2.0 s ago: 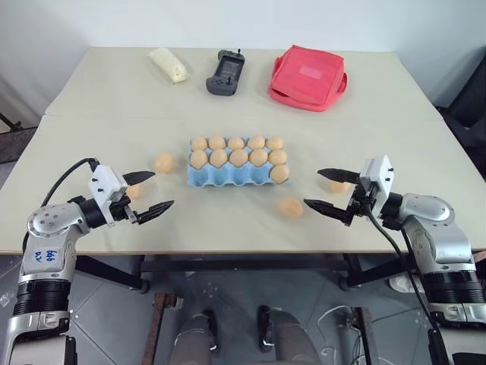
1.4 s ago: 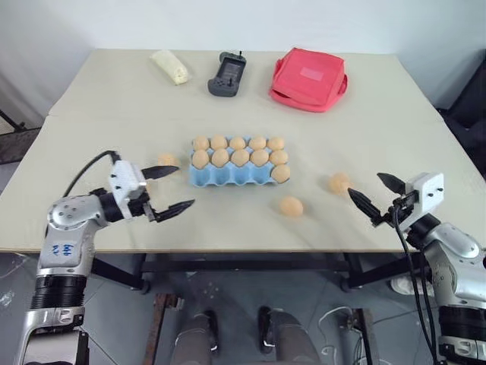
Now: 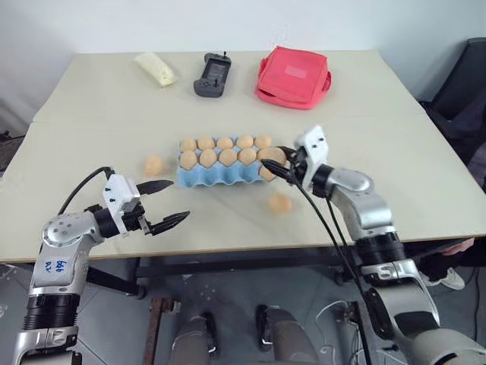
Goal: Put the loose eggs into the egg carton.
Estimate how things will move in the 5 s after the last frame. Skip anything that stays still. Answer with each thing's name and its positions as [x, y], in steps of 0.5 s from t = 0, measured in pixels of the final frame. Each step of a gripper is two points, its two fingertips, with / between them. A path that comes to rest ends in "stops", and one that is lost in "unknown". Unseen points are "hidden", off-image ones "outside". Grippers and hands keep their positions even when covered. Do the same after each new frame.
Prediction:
brown egg: [276, 157] [248, 173] [250, 173] [252, 172] [252, 173] [249, 173] [245, 173] [248, 173] [255, 173] stops
brown egg: [279, 203] [283, 205] [283, 205] [285, 203] [283, 210] [245, 170] [224, 173] [229, 175] [236, 174] stops
left gripper: [174, 182]/[190, 212] [163, 189]/[181, 215] [191, 183]/[207, 212] [193, 183]/[207, 213] [182, 187]/[198, 215] [163, 191]/[182, 216] [158, 190]/[180, 213] [140, 190]/[166, 209] [106, 186]/[138, 198] [144, 138]/[172, 148] [149, 157]/[174, 166]
right gripper: [276, 147]/[261, 160] [260, 148]/[243, 170] [333, 182]/[315, 206] [310, 183]/[297, 211] [270, 196]/[264, 212] [233, 158]/[227, 173] [235, 145]/[222, 175] [275, 180]/[266, 211] [286, 188]/[277, 219] [285, 184]/[276, 217] [284, 175]/[272, 208]

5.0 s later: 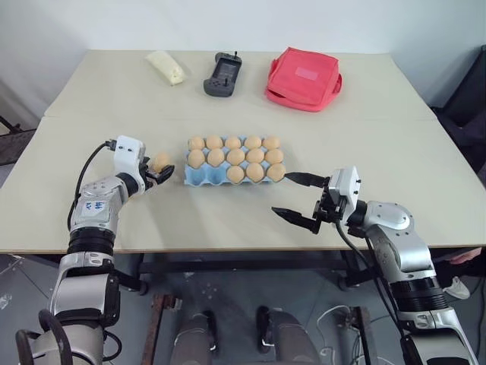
brown egg: [161, 163] [163, 140] [213, 167] [213, 173] [214, 174] [212, 175] [211, 174] [214, 174] stops
brown egg: [126, 192] [118, 199] [115, 194] [127, 195] [125, 195] [127, 200] [131, 200] [147, 202] [144, 198] [133, 193] [116, 192]
left gripper: [149, 157]/[174, 166] [154, 135]/[174, 144] [207, 160]/[222, 174] [179, 151]/[198, 176] [94, 190]/[125, 203] [80, 201]/[113, 209] [118, 192]/[140, 199] [173, 160]/[189, 171] [172, 161]/[190, 175] [142, 168]/[166, 185] [114, 167]/[142, 179]
right gripper: [284, 175]/[272, 208] [283, 173]/[270, 205] [283, 170]/[269, 201] [281, 167]/[266, 199] [272, 169]/[260, 202] stops

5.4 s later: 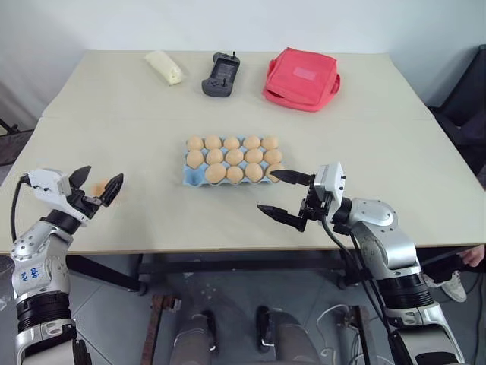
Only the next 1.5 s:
brown egg: [103, 191] [110, 187] [138, 170] [194, 167]
left gripper: [91, 166]/[122, 173] [104, 173]/[131, 178] [133, 160]/[153, 167] [198, 152]/[213, 167]

